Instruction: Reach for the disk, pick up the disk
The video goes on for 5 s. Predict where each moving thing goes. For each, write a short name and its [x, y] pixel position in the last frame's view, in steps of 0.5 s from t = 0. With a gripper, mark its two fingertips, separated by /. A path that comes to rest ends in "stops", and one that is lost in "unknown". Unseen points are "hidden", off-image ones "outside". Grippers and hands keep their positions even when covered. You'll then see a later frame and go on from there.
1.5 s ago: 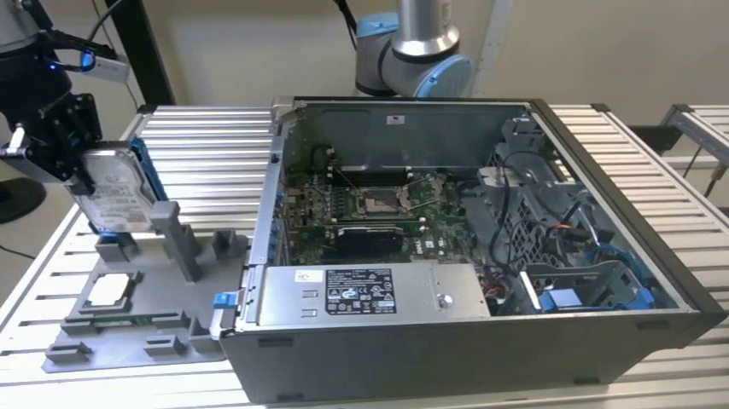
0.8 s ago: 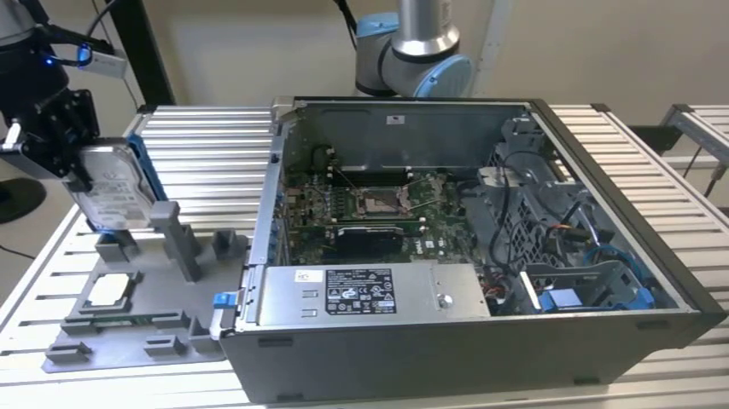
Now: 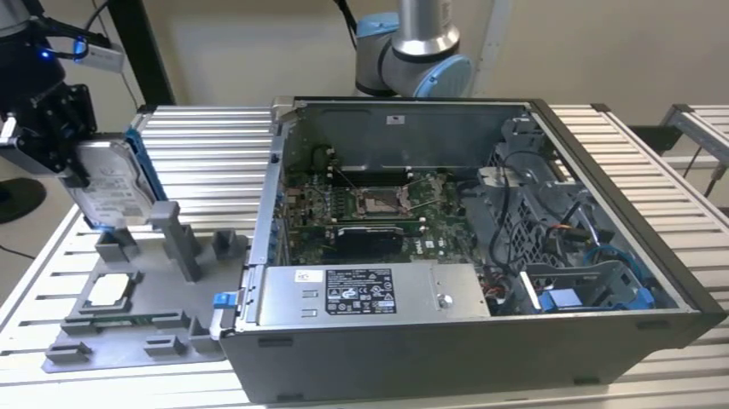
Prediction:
hard disk in blue caddy: [116, 180] [114, 176] [112, 173] [110, 169] [109, 166] [108, 164] [106, 162] [105, 160] [104, 158] stops
black robot gripper: [77, 183]/[84, 175] [75, 179]/[82, 171] [73, 176]/[80, 168] [71, 173]/[78, 165] [69, 170]/[76, 162] [67, 167]/[74, 160] [66, 165]/[73, 157] [64, 163]/[71, 155] [63, 162]/[70, 154] stops

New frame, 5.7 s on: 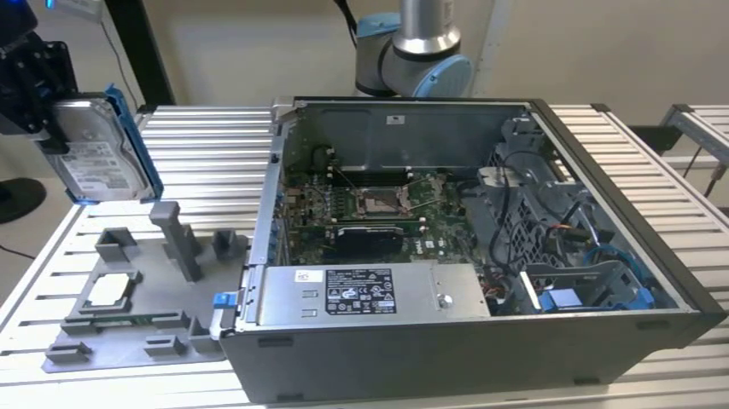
hard disk in blue caddy: [98, 148] [95, 143] [93, 138] [90, 133] [89, 130] [87, 127] [85, 123] [83, 120] [81, 116] [79, 112] [77, 109]
black robot gripper: [56, 151]/[63, 143] [52, 146]/[59, 138] [49, 141]/[56, 133] [46, 135]/[52, 127] [44, 132]/[51, 124] [42, 129]/[48, 121] [39, 126]/[46, 118] [37, 122]/[44, 114] [34, 118]/[42, 111] [32, 115]/[39, 107] [29, 111]/[37, 104]

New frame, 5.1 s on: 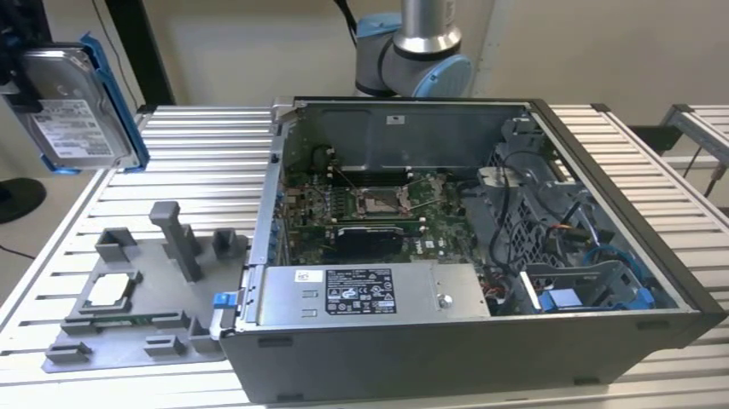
hard disk in blue caddy: [76, 108] [71, 98] [66, 88] [62, 79] [58, 72] [51, 59] [48, 53] [47, 50] [50, 50] [55, 50] [61, 50]
black robot gripper: [29, 110]/[36, 103] [22, 100]/[30, 93] [16, 90]/[24, 83] [11, 81]/[19, 75] [6, 73]/[14, 67] [0, 59]/[6, 55] outside outside outside [1, 48]/[7, 43] [7, 49]/[15, 44]

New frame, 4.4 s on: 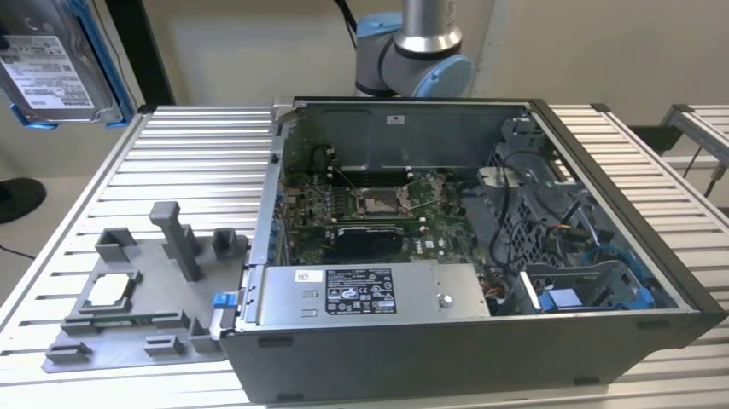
hard disk in blue caddy: [54, 50] [60, 50] [66, 50] [73, 50] [79, 50] [86, 50] [93, 50] [104, 50] [116, 51] [127, 51] [138, 51]
black robot gripper: [0, 48]/[6, 43] [6, 48]/[14, 44] [12, 49]/[21, 44] [19, 49]/[28, 44] [27, 49]/[35, 44] [34, 49]/[42, 44] [42, 49]/[50, 44] [55, 49]/[63, 44] [67, 49]/[75, 44] [80, 49]/[88, 44] [92, 49]/[100, 44]

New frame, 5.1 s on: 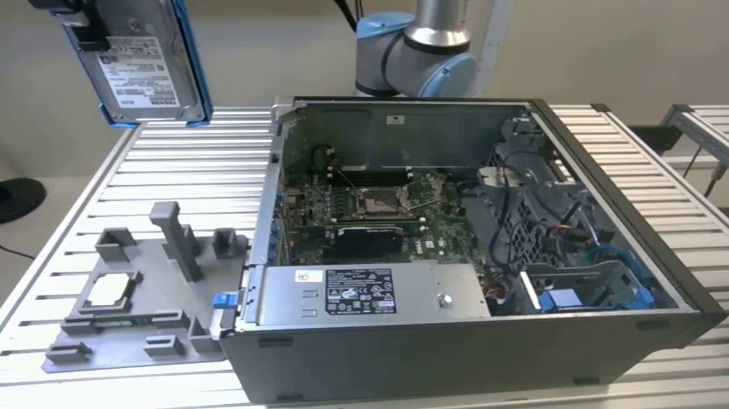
hard disk in blue caddy: [141, 51] [156, 51] [169, 51] [179, 51] [189, 51] [200, 51] [208, 51] [216, 51] [223, 51] [232, 51] [241, 51]
black robot gripper: [96, 49]/[104, 44] [114, 49]/[121, 44] [127, 49]/[134, 44] [139, 49]/[145, 44] [148, 49]/[155, 44] [160, 49]/[166, 44] [170, 49]/[175, 44] [178, 49]/[184, 44] [186, 49]/[192, 44] [196, 49]/[201, 44] [206, 49]/[211, 44]

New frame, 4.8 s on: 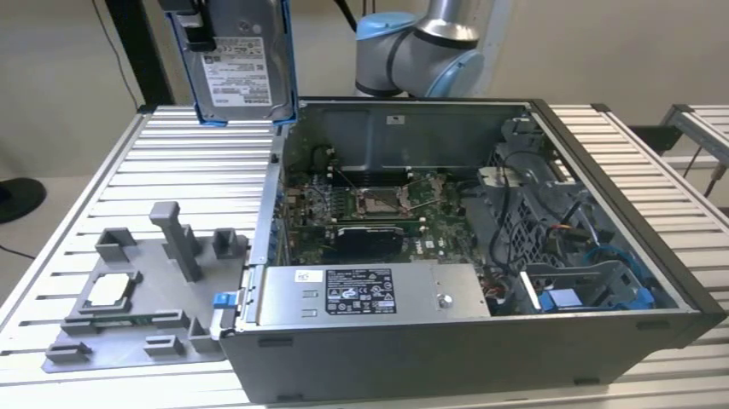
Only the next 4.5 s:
hard disk in blue caddy: [238, 51] [247, 51] [255, 51] [264, 51] [272, 51] [282, 51] [292, 51] [300, 51] [308, 51] [314, 51]
black robot gripper: [203, 49]/[207, 44] [212, 49]/[217, 44] [221, 49]/[226, 44] [231, 49]/[235, 44] [240, 49]/[244, 44] [251, 49]/[254, 44] [261, 49]/[265, 44] [269, 49]/[272, 44] [276, 49]/[279, 44] [283, 49]/[286, 44]

